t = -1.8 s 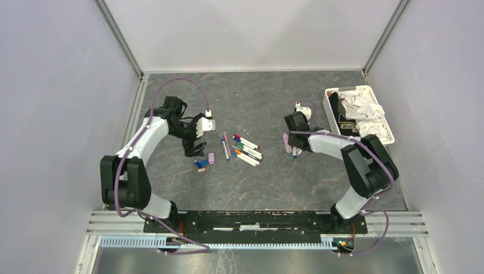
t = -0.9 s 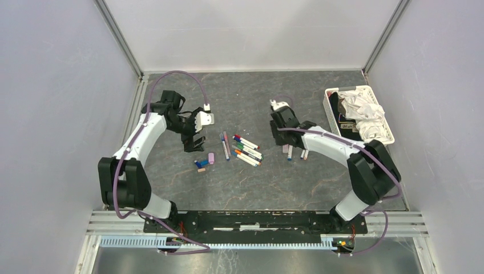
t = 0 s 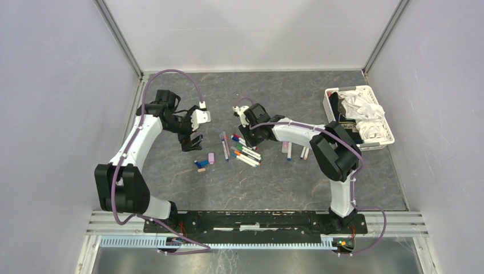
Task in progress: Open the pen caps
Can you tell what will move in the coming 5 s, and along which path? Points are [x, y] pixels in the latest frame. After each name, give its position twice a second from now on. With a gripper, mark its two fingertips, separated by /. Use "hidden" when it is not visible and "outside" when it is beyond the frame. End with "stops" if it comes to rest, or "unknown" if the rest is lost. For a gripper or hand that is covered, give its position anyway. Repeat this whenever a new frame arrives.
white marker with red tip: [246, 142] [246, 142] [246, 142] [246, 142] [246, 141] [235, 146] [225, 155] [225, 157] [225, 157] [248, 163] [267, 146]
red cap: [235, 136] [235, 135] [236, 134] [235, 135] [236, 133] [222, 139] [211, 149] [211, 152] [211, 152] [190, 140] [197, 148]
robot's left gripper: [199, 129]/[202, 148] [199, 132]/[202, 150] [199, 132]/[201, 151] [199, 133]/[201, 151] [201, 133]/[202, 152] [207, 130]/[206, 151] [213, 144]/[210, 155] [211, 154]/[211, 154] [210, 153]/[210, 153] [192, 140]/[192, 140] [198, 151]/[198, 151]
robot's right gripper: [248, 144]/[250, 142] [247, 143]/[250, 141] [245, 138]/[247, 137] [247, 143]/[249, 141] [249, 142]/[249, 142] [232, 141]/[232, 141] [226, 155]/[226, 155] [224, 156]/[225, 155] [217, 158]/[217, 158] [239, 165]/[239, 165] [264, 144]/[264, 144]

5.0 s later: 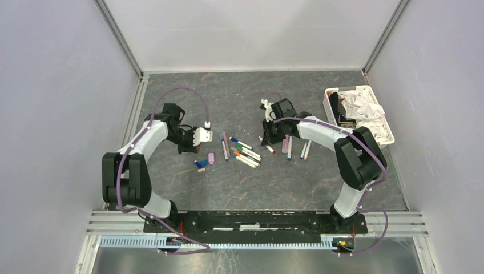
white marker with red tip: [267, 145] [278, 145] stops
red cap: [197, 148] [197, 160] stops
white marker with blue tip: [243, 145] [243, 145] [243, 145] [243, 145] [243, 145] [244, 143] [238, 145] [225, 152] [223, 154] [225, 154] [245, 156]
robot's left gripper: [198, 150]/[198, 150] [201, 152]/[201, 158] [202, 138]/[203, 155] [188, 98]/[199, 116] [186, 97]/[198, 115] [190, 103]/[201, 120] [202, 125]/[205, 145] [217, 137]/[213, 156] [213, 151]/[213, 152] [212, 151]/[212, 151] [196, 139]/[196, 140]
robot's right gripper: [263, 144]/[264, 144] [277, 142]/[278, 142] [274, 140]/[280, 139] [242, 134]/[246, 131] [240, 141]/[243, 139] [243, 141]/[244, 140] [239, 139]/[239, 139] [223, 150]/[223, 150] [220, 153]/[221, 152] [218, 157]/[218, 157] [235, 162]/[235, 162]

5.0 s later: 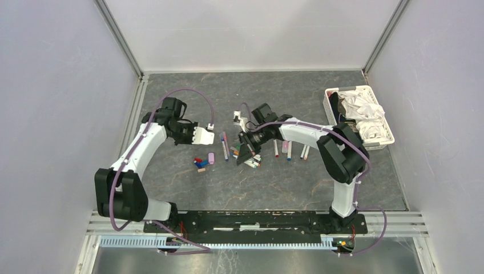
white marker with blue tip: [247, 156] [293, 136] [300, 141] [297, 145] stops
white marker with dark green tip: [251, 152] [251, 152] [251, 152] [251, 152] [251, 152] [251, 152] [251, 152] [252, 150] [251, 148] [235, 148] [230, 156]
dark green cap: [239, 145] [239, 145] [239, 145] [239, 145] [239, 145] [239, 145] [240, 144] [242, 141] [239, 139] [222, 141] [216, 150]
robot's left gripper: [194, 139]/[194, 139] [198, 149]/[198, 150] [201, 152]/[201, 160] [199, 116]/[204, 134] [181, 89]/[197, 105] [188, 106]/[200, 122] [191, 111]/[201, 127] [195, 114]/[203, 131] [202, 127]/[204, 146] [216, 135]/[214, 154] [217, 148]/[215, 158]
robot's right gripper: [237, 163]/[237, 163] [282, 137]/[282, 137] [298, 140]/[298, 140] [296, 143]/[301, 142] [258, 126]/[263, 124] [247, 149]/[249, 147] [250, 150]/[251, 149] [251, 149]/[252, 148] [253, 139]/[253, 139] [231, 149]/[231, 149] [228, 155]/[228, 155]

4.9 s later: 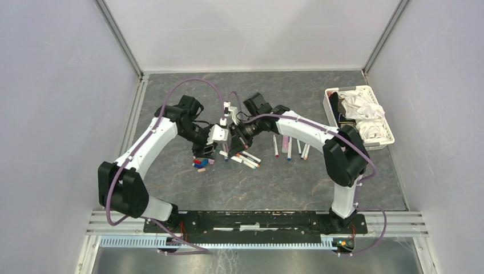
white marker with dark green tip: [231, 157] [230, 156] [230, 157] [257, 152] [288, 144] [295, 144] [295, 146] [295, 146] hidden [295, 146] [295, 146]
dark green cap: [216, 151] [216, 150] [216, 151] hidden [197, 148] [197, 150] [197, 150] [197, 150] [197, 150] [197, 150] hidden
robot's left gripper: [217, 146]/[215, 158] [216, 153]/[215, 154] [213, 152]/[213, 153] [192, 143]/[192, 143] [198, 145]/[199, 148] [200, 143]/[202, 150] [197, 107]/[204, 123] [193, 103]/[204, 120] [194, 106]/[205, 123] [200, 115]/[206, 134] [212, 135]/[210, 154]
robot's right gripper: [229, 155]/[229, 155] [226, 155]/[227, 153] [223, 159]/[223, 159] [250, 162]/[251, 162] [287, 139]/[288, 139] [294, 139]/[296, 139] [291, 139]/[295, 139] [251, 151]/[255, 147] [251, 154]/[253, 152] [254, 150]/[254, 150] [240, 148]/[240, 148]

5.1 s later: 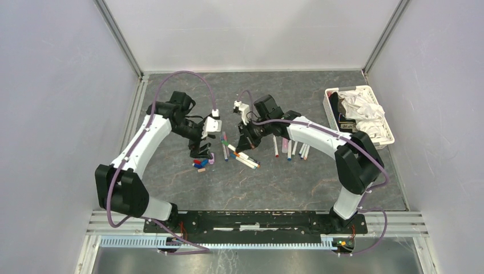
white marker with light green tip: [238, 152] [233, 161] [231, 160] [231, 160] [233, 163] [233, 164] [234, 163] [245, 158] [256, 152] [266, 147] [268, 145]
light green cap: [225, 143] [218, 154] [216, 154] [217, 154] [219, 157] [219, 157] [218, 157] hidden hidden hidden hidden
robot's left gripper: [215, 138]/[213, 157] [219, 143]/[216, 159] [217, 154]/[217, 156] [217, 156]/[217, 157] [218, 148]/[214, 163] [217, 149]/[213, 163] [219, 156]/[217, 161] [217, 157]/[216, 159] [199, 142]/[199, 144] [206, 144]/[206, 146] [206, 143]/[207, 149]
robot's right gripper: [237, 150]/[237, 150] [232, 161]/[232, 161] [229, 160]/[229, 159] [225, 159]/[226, 159] [227, 163]/[227, 163] [227, 164]/[227, 164] [226, 163]/[226, 163] [227, 162]/[227, 162] [248, 162]/[248, 162] [265, 144]/[265, 144] [268, 138]/[269, 138]

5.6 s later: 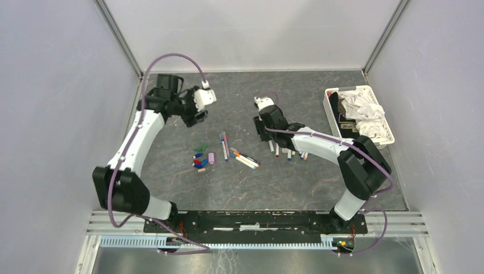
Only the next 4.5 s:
slim pink pen: [227, 143] [227, 143] [227, 143] [227, 143] [227, 143] [228, 144] [228, 140] [227, 139] [226, 146] [224, 154]
robot's left gripper: [199, 106]/[204, 120] [195, 96]/[205, 116] [187, 94]/[202, 111] [187, 95]/[202, 111] [187, 95]/[202, 112] [187, 96]/[202, 112] [191, 108]/[203, 125] [201, 131]/[203, 153] [210, 146]/[208, 157] [209, 154]/[208, 155]
robot's right gripper: [259, 133]/[266, 131] [229, 133]/[236, 129] [230, 144]/[234, 140] [228, 141]/[232, 138] [226, 142]/[230, 139] [227, 142]/[230, 140] [224, 137]/[225, 137] [220, 144]/[221, 143] [218, 159]/[218, 159] [214, 162]/[216, 161]

